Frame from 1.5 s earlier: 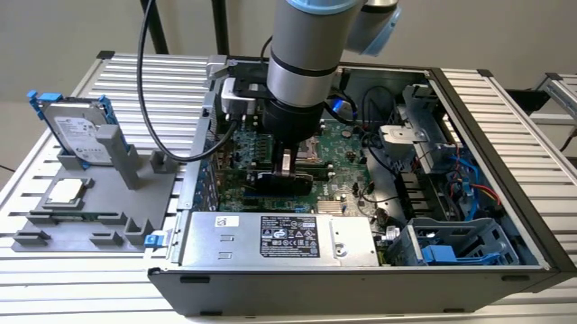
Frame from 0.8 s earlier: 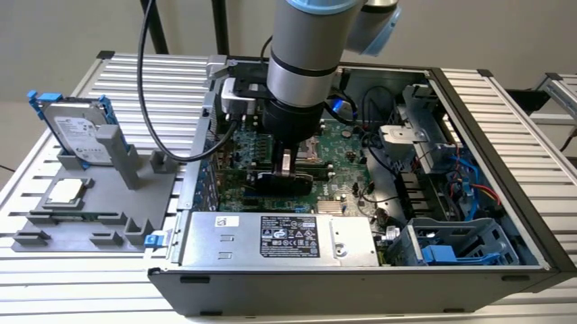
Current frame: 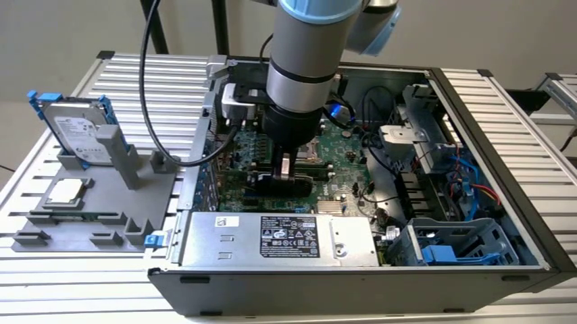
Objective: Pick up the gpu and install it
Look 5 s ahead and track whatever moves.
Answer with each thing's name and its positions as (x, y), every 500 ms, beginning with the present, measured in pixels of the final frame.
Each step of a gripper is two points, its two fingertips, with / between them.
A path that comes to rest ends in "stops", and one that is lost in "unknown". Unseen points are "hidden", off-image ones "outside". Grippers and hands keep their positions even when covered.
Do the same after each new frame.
gripper: (278, 185)/(278, 185) (278, 185)/(278, 185) (279, 161)/(278, 202) (279, 160)/(278, 202) (280, 152)/(279, 194) (281, 144)/(280, 186) (279, 167)/(279, 167) stops

